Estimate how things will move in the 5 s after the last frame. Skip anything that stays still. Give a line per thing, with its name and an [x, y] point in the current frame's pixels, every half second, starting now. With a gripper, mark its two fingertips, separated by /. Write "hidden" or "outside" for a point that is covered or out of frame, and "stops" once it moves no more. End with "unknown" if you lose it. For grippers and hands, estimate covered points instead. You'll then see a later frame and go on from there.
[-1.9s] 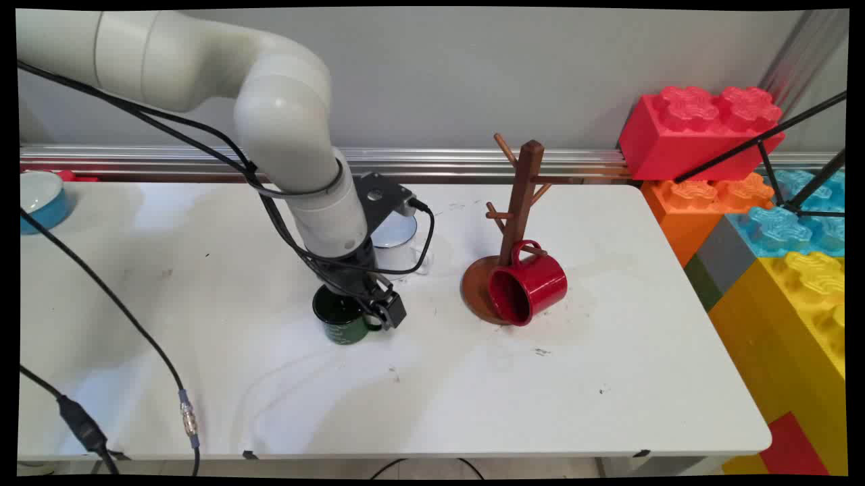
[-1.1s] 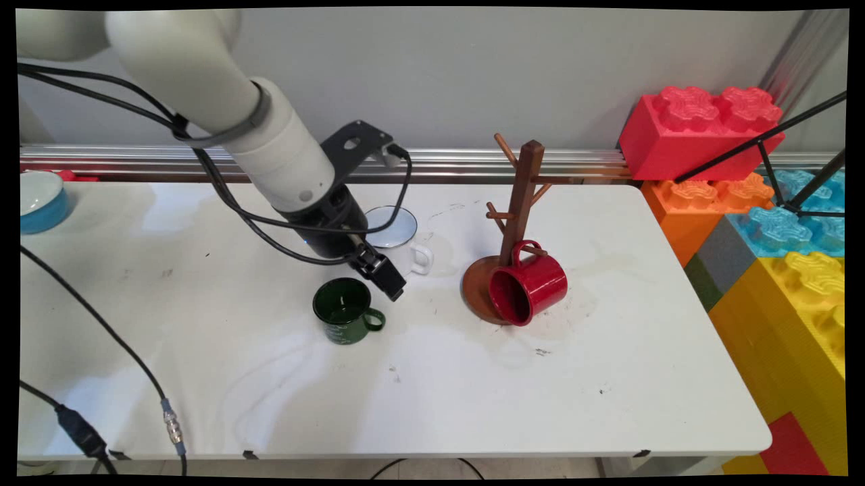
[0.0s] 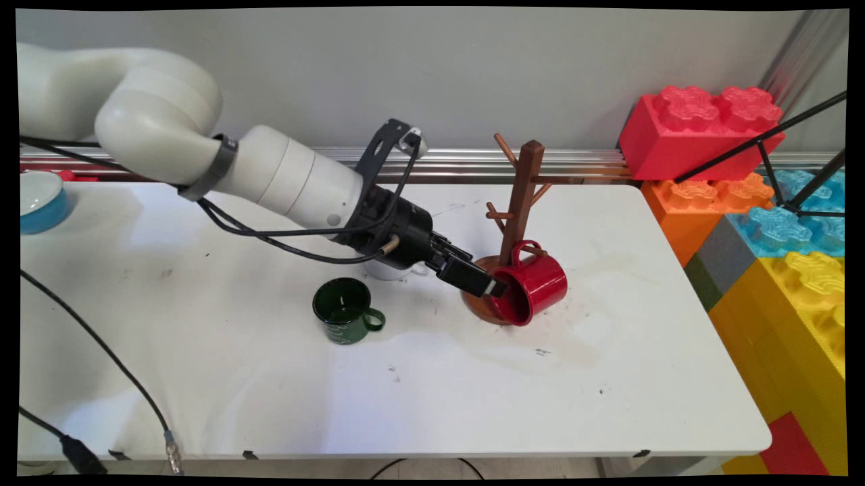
black two-finger gripper: [499, 290]/[480, 278] [522, 302]/[500, 288] [520, 301]/[499, 290] [504, 297]/[484, 287] [500, 294]/[481, 286] [519, 297]/[498, 289] [537, 298]/[513, 291] [546, 298]/[520, 292] [554, 297]/[526, 292] [563, 295]/[533, 290] [566, 291]/[535, 289]

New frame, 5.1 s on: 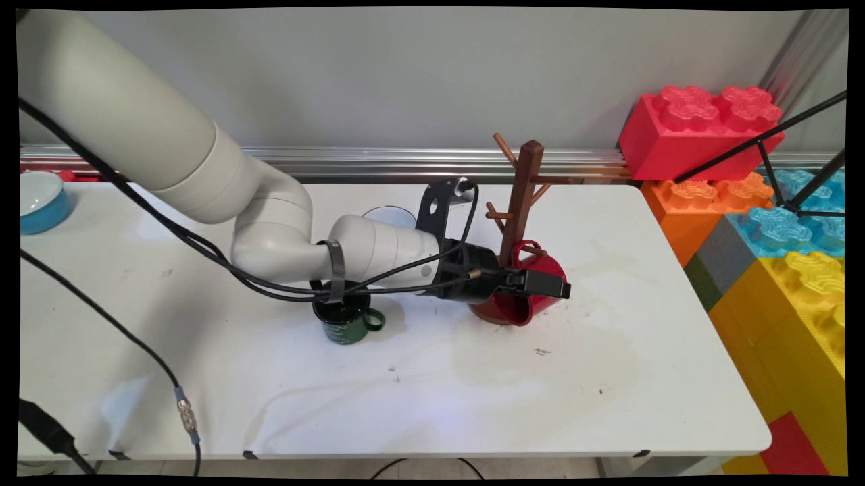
red mug: [528, 288] [528, 288] [528, 288] [528, 288] [527, 287] [530, 286] [542, 285] [569, 298] [582, 313] [565, 316] [549, 307]
black two-finger gripper: [566, 290]/[535, 289] [567, 288]/[535, 288] [559, 290]/[534, 289] [546, 294]/[531, 293] [534, 297]/[529, 295] [536, 296]/[531, 294] [547, 294]/[542, 293] [573, 308]/[566, 307] [587, 325]/[580, 323] [569, 329]/[562, 326] [553, 320]/[547, 317]

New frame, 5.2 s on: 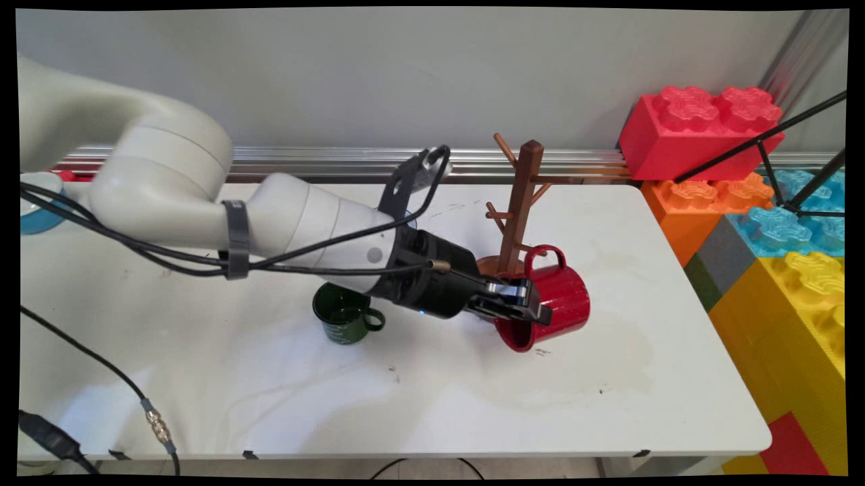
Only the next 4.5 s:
red mug: [543, 304] [510, 287] [471, 274] [437, 274] [423, 284] [409, 295] [398, 309] [397, 326] [395, 336] [395, 343]
black two-finger gripper: [547, 316]/[541, 313] [516, 300]/[509, 298] [478, 288]/[471, 286] [445, 289]/[439, 286] [432, 300]/[425, 296] [418, 312]/[411, 307] [406, 329]/[400, 324] [408, 348]/[402, 342] [409, 358]/[402, 351] [410, 365]/[402, 358]

